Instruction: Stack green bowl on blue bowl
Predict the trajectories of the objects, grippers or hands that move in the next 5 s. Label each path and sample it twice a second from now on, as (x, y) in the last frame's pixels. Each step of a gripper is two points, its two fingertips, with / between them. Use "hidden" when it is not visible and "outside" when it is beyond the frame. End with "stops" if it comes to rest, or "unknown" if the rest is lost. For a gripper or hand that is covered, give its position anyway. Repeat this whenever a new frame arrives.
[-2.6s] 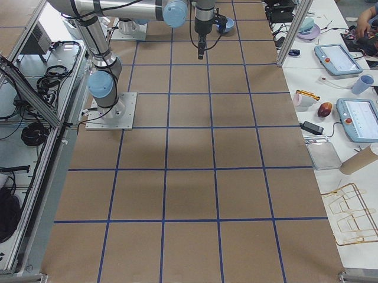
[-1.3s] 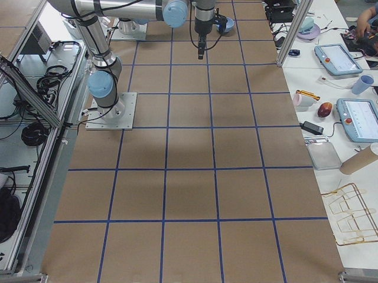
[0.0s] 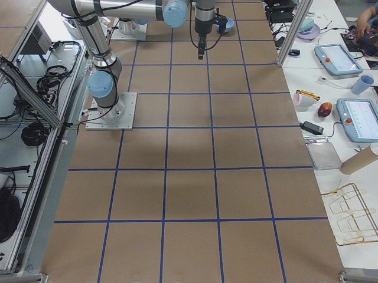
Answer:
green bowl: hidden hidden hidden hidden hidden (225, 4) (225, 8) (226, 13) (226, 16) (226, 19) (226, 21)
right gripper: outside outside outside outside outside (223, 3)/(223, 2) (223, 8)/(223, 6) (223, 13)/(223, 11) (223, 14)/(224, 11) stops

